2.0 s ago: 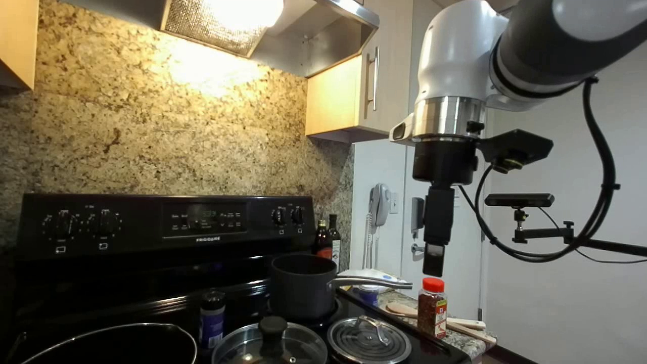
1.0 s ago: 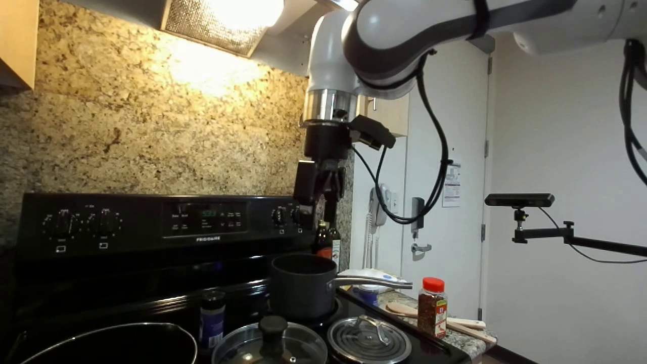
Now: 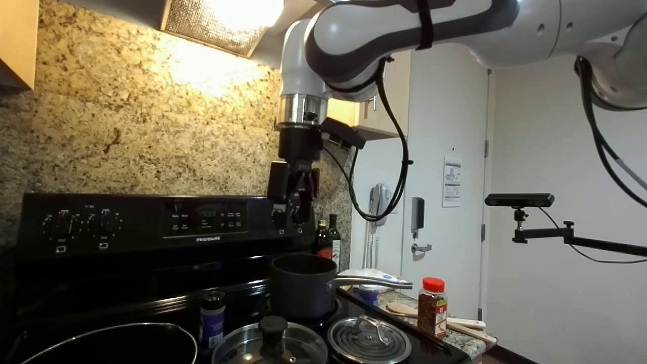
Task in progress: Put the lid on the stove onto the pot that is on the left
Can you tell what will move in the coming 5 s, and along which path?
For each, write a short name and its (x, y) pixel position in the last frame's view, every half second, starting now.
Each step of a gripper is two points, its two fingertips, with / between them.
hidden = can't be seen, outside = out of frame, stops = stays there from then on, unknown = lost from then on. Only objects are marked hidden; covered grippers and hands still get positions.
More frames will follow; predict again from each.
glass lid with black knob: (270, 352) (270, 352) (270, 352) (270, 352) (270, 352) (268, 353) (265, 354) (263, 331) (261, 309) (255, 290) (215, 309)
gripper: (305, 221)/(282, 227) (297, 253)/(273, 262) (287, 300)/(261, 316) (283, 309)/(256, 326) (284, 323)/(256, 342) (276, 333)/(258, 346) (273, 336)/(258, 347) (272, 301)/(257, 309) (280, 259)/(267, 265) (264, 260)/(250, 267) (225, 277)/(209, 289)

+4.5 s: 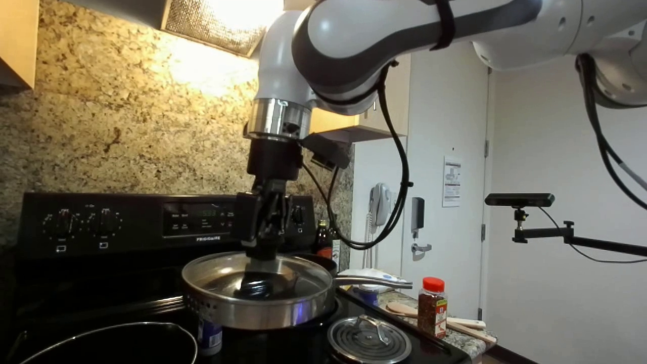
glass lid with black knob: (259, 288) (216, 308) (202, 321) (161, 336) (127, 346) (103, 353) (103, 352) (107, 349) (103, 348) (97, 353) (101, 357)
gripper: (266, 259)/(252, 267) (225, 275)/(209, 287) (220, 289)/(202, 302) (182, 292)/(161, 305) (156, 294)/(133, 308) (124, 321)/(100, 340) (122, 319)/(100, 338) (131, 316)/(111, 335) (130, 315)/(109, 334) (115, 324)/(95, 346) (127, 318)/(98, 348)

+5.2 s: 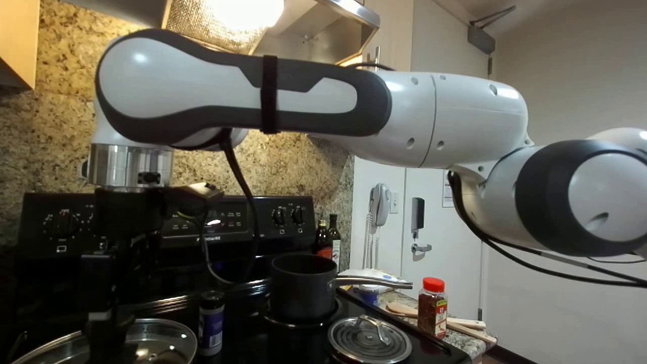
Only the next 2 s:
gripper: (139, 303)/(106, 337) (166, 254)/(134, 278) (173, 230)/(142, 247) (161, 216)/(129, 233) (197, 221)/(171, 238)

